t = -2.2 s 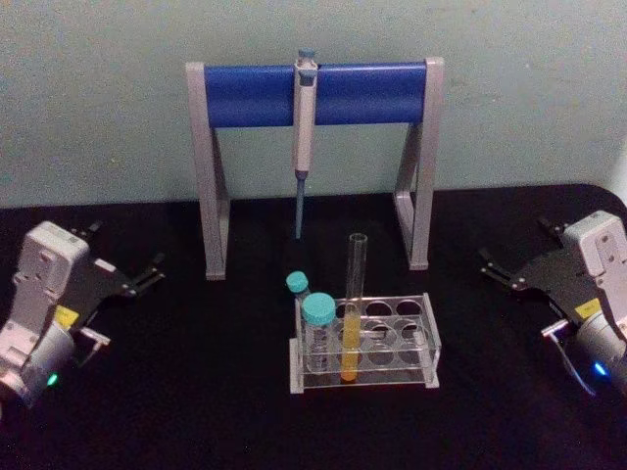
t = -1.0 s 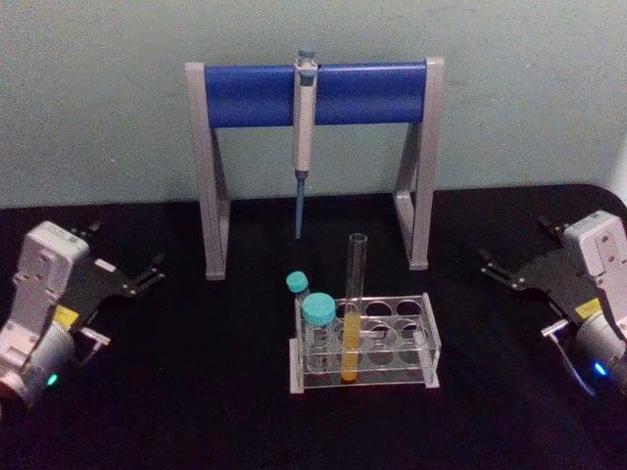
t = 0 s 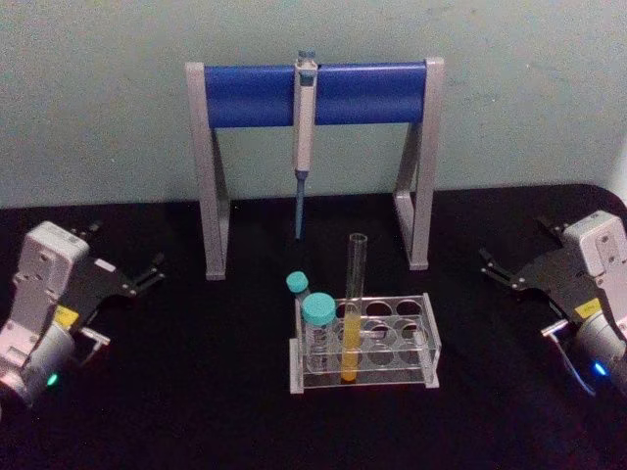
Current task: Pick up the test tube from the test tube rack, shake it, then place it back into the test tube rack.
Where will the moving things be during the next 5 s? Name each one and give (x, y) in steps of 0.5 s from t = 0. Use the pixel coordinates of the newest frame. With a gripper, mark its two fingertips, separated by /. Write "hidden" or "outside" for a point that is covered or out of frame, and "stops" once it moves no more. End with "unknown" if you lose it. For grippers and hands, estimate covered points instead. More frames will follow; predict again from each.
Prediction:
robot's right gripper: (486, 251)/(542, 220) (486, 251)/(542, 220) (486, 252)/(542, 221) (477, 277)/(533, 249) (430, 291)/(480, 261) (377, 310)/(421, 277) (352, 299)/(393, 268) (338, 284)/(379, 256) (334, 285)/(375, 255) (334, 284)/(374, 255) (342, 277)/(365, 260)

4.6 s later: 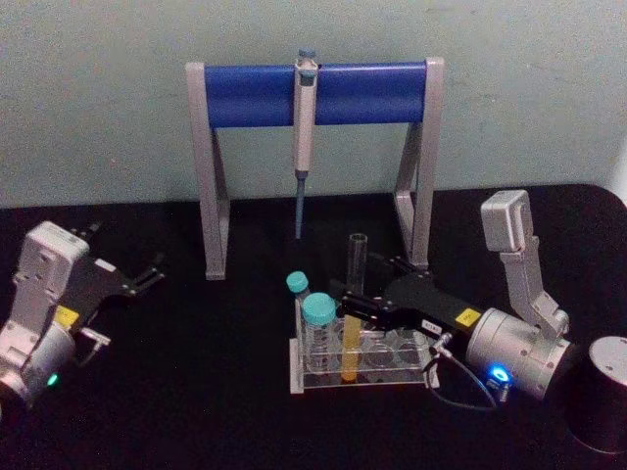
glass test tube with orange liquid: (354, 307) (356, 306) (361, 303) (362, 300) (356, 303) (353, 292) (356, 251) (365, 212) (381, 195) (398, 177) (370, 193)
robot's right gripper: (335, 283)/(373, 256) (345, 275)/(363, 262) (350, 273)/(361, 266) (351, 271)/(361, 264) (339, 283)/(349, 274) (338, 272)/(348, 262) (337, 231)/(348, 220) (356, 166)/(367, 156) (352, 147)/(364, 138) (387, 153)/(400, 145) (360, 194)/(372, 185)

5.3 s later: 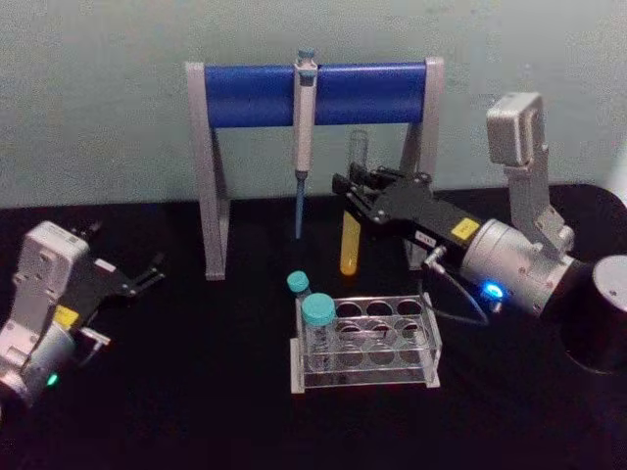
glass test tube with orange liquid: (354, 202) (366, 190) (387, 210) (375, 210) (354, 202) (356, 199) (364, 196) (367, 213) (365, 244) (364, 269) (359, 271)
robot's right gripper: (341, 175)/(352, 166) (352, 163)/(364, 154) (382, 184)/(394, 175) (387, 181)/(400, 173) (335, 182)/(347, 173) (353, 160)/(365, 152) (356, 163)/(368, 154) (345, 212)/(356, 201) (348, 238)/(360, 227) (349, 247)/(361, 236) (344, 248)/(356, 237)

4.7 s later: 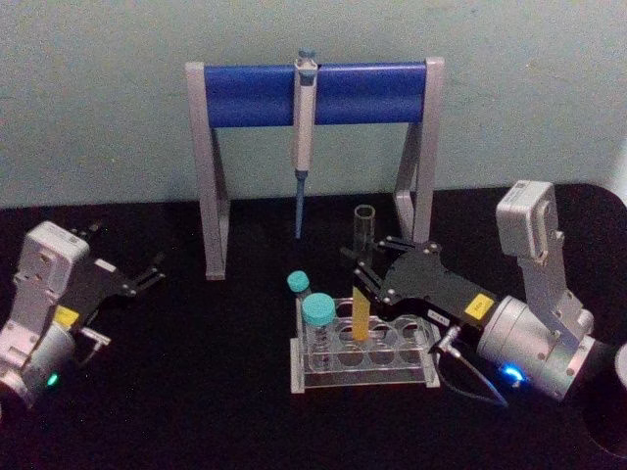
glass test tube with orange liquid: (362, 271) (357, 270) (356, 281) (354, 294) (352, 306) (351, 310) (351, 311) (348, 308) stops
robot's right gripper: (348, 249)/(359, 238) (342, 248)/(353, 236) (342, 257)/(353, 246) (339, 271)/(350, 261) (337, 284)/(348, 274) (336, 288)/(347, 278) (336, 288)/(347, 278) (320, 300)/(360, 264) (318, 298)/(362, 257) (344, 212)/(397, 166) (438, 210)/(504, 182)

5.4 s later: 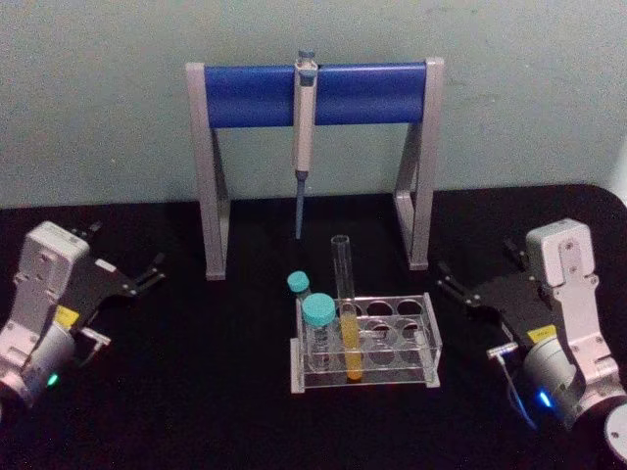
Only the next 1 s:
robot's right gripper: (446, 267)/(508, 246) (455, 295)/(516, 278) (454, 299)/(514, 282)

